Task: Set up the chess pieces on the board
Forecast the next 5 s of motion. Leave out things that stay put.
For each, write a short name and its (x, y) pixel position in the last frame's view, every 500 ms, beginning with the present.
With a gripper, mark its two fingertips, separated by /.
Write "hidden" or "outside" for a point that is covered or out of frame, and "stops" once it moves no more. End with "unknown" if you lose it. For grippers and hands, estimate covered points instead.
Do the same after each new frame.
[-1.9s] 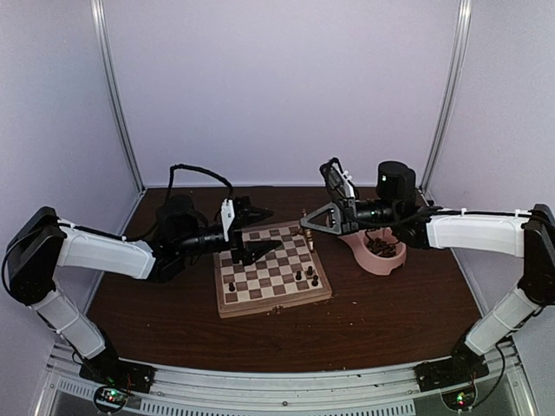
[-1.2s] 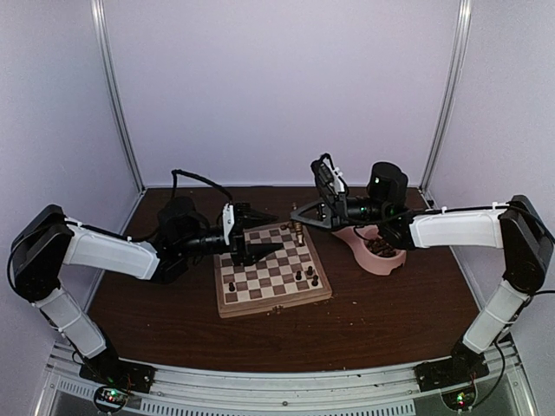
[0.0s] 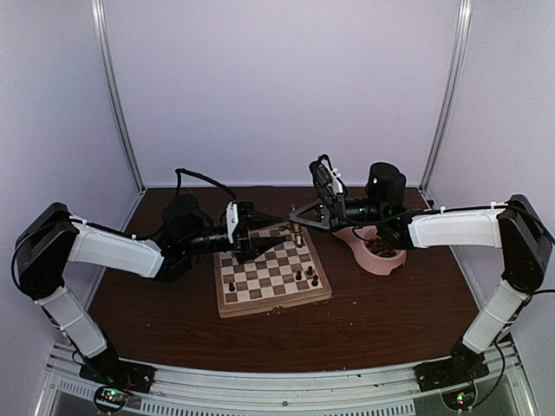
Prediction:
small dark pawn: (284, 227) (284, 227) (286, 228) (278, 238) (277, 245) (284, 257) (283, 269) (278, 276) stops
slender dark chess piece: (294, 213) (294, 213) (295, 215) (310, 208) (339, 209) (371, 213) (386, 209) (386, 209) (385, 209) (388, 212) (393, 216)
tall brown chess piece: (298, 235) (298, 235) (299, 236) (313, 228) (340, 227) (372, 226) (384, 224) (384, 225) (384, 226) (386, 228) (389, 232)
robot's left gripper: (282, 221)/(285, 239) (283, 223)/(285, 234) (284, 227)/(285, 231) (273, 236)/(273, 239) (272, 239)/(272, 242) (281, 256)/(283, 258) (279, 273)/(281, 275) (274, 275)/(279, 280) (266, 264)/(278, 274) (244, 241)/(268, 266) (225, 237)/(254, 251)
robot's right gripper: (290, 218)/(289, 219) (290, 218)/(289, 219) (290, 219)/(289, 220) (304, 212)/(304, 213) (333, 212)/(335, 211) (371, 211)/(374, 211) (382, 208)/(386, 207) (382, 208)/(386, 207) (381, 209)/(385, 208) (384, 213)/(388, 213) (390, 217)/(394, 217)

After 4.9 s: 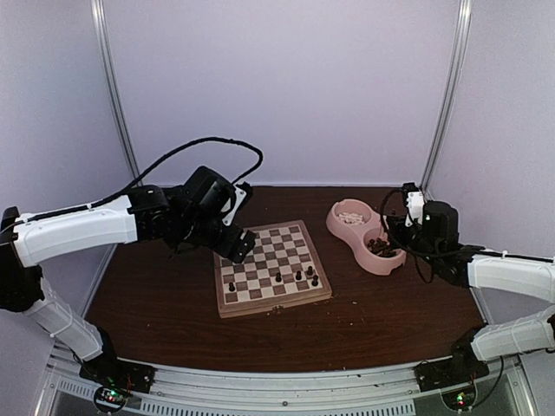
robot's left gripper: (221, 227)/(253, 246) (257, 257)/(274, 264) (269, 270)/(281, 276) (274, 268)/(285, 272) (273, 275)/(281, 279) (280, 273)/(282, 275) (286, 278)/(288, 279) (287, 277)/(290, 279) (287, 275)/(291, 276) (283, 271)/(294, 277) (279, 255)/(293, 262)

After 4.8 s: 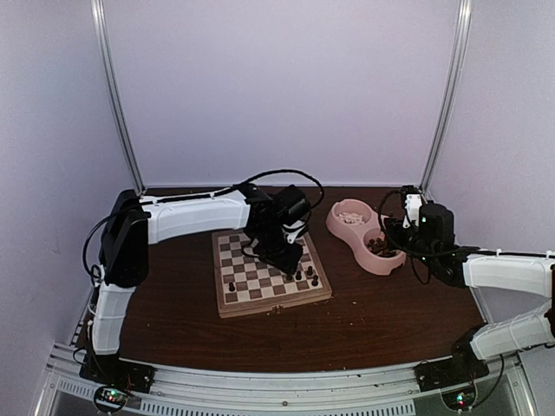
slender dark chess piece: (391, 218) (384, 196) (367, 181) (359, 182) (352, 187) (348, 196) (344, 210) (336, 240) (333, 258) stops
tall brown chess piece: (388, 233) (378, 213) (360, 202) (350, 204) (343, 207) (339, 214) (332, 226) (323, 252) (317, 269) stops
robot's left gripper: (281, 266)/(294, 273) (284, 235)/(298, 242) (311, 227)/(327, 237) (333, 226)/(342, 235) (336, 225)/(344, 233) (338, 227)/(339, 229) (331, 235)/(332, 236) (312, 271)/(313, 273) (311, 281)/(312, 283) stops
robot's right gripper: (386, 220)/(390, 220) (374, 212)/(377, 212) (362, 181)/(365, 183) (350, 183)/(352, 184) (343, 189)/(345, 191) (340, 198)/(341, 199) (344, 205)/(355, 208) (353, 205)/(366, 202) (338, 246)/(344, 244) (336, 254)/(342, 252) (336, 262)/(339, 260)

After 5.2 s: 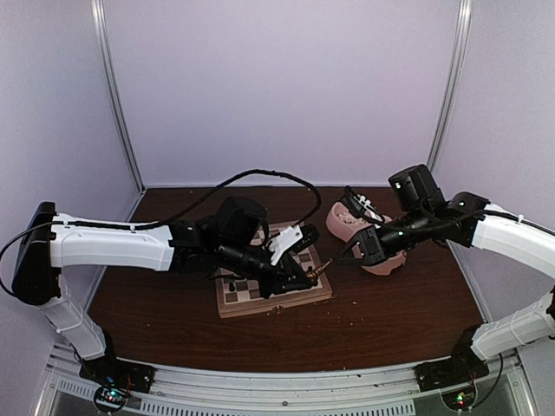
slender dark chess piece: (331, 262) (336, 253) (310, 262) (270, 276) (270, 289) (266, 291) stops
tall brown chess piece: (317, 272) (292, 260) (223, 231) (198, 242) (193, 244) (194, 248) (196, 248) (200, 249) stops
robot's left gripper: (310, 284)/(311, 286) (292, 266)/(293, 268) (223, 239)/(225, 240) (197, 251)/(199, 251) (193, 252)/(195, 253) (193, 257)/(195, 258) (196, 257)/(198, 258) (200, 261)/(202, 262) stops
robot's right gripper: (335, 260)/(337, 259) (345, 250)/(347, 249) (316, 258)/(319, 256) (273, 272)/(276, 269) (272, 286)/(274, 282) (270, 286)/(272, 282) (264, 284)/(273, 269) (263, 276)/(271, 264) (265, 294)/(273, 284) (263, 293)/(271, 281) (265, 291)/(274, 278)

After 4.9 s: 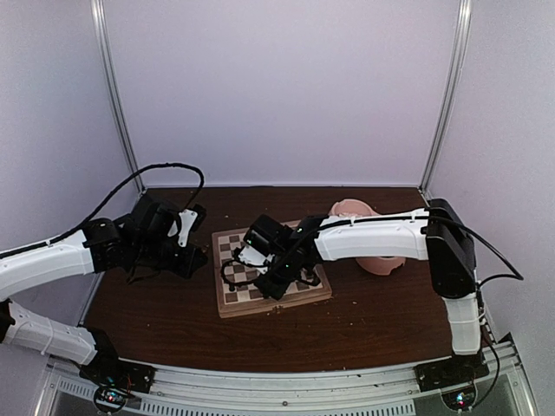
tall brown chess piece: (204, 250) (204, 250) (209, 253) hidden hidden hidden hidden hidden hidden hidden (253, 242)
robot's left gripper: (203, 259)/(205, 260) (204, 259)/(205, 260) (207, 261)/(208, 261) (232, 261)/(233, 261) (240, 263)/(241, 264) (246, 270)/(247, 271) (243, 272)/(244, 272) (241, 273)/(243, 274) (232, 270)/(241, 274) (225, 254)/(235, 257) (236, 242)/(245, 244)
robot's right gripper: (265, 292)/(273, 279) (264, 289)/(273, 275) (254, 282)/(264, 266) (256, 275)/(261, 257) (256, 267)/(258, 242) (248, 272)/(247, 256) (249, 267)/(248, 259) (248, 269)/(247, 257) (252, 267)/(252, 261) (262, 255)/(264, 250) (252, 249)/(255, 244)

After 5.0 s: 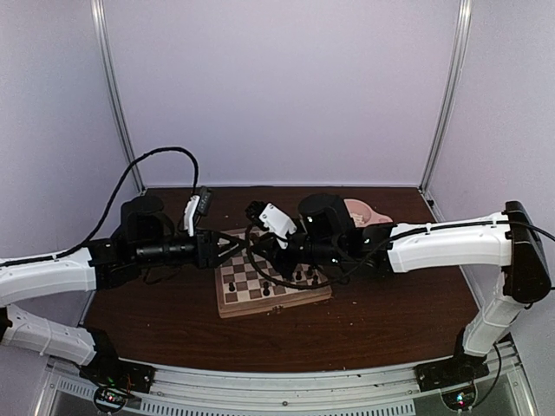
tall brown chess piece: (253, 242) (251, 242) (251, 242) (253, 244) (263, 255) (283, 270) (296, 281) hidden hidden hidden hidden
robot's left gripper: (237, 242)/(245, 244) (243, 243)/(253, 245) (252, 240)/(258, 241) (255, 240)/(257, 240) (256, 244)/(257, 244) (283, 272)/(284, 274) (298, 279)/(299, 280) (295, 280)/(297, 282) (296, 286)/(297, 287) (300, 282)/(301, 284) (301, 281)/(302, 282)
robot's right gripper: (252, 249)/(255, 244) (252, 250)/(255, 245) (254, 250)/(258, 245) (255, 251)/(260, 244) (265, 264)/(279, 242) (329, 219)/(350, 204) (354, 226)/(377, 219) (360, 222)/(383, 217) stops

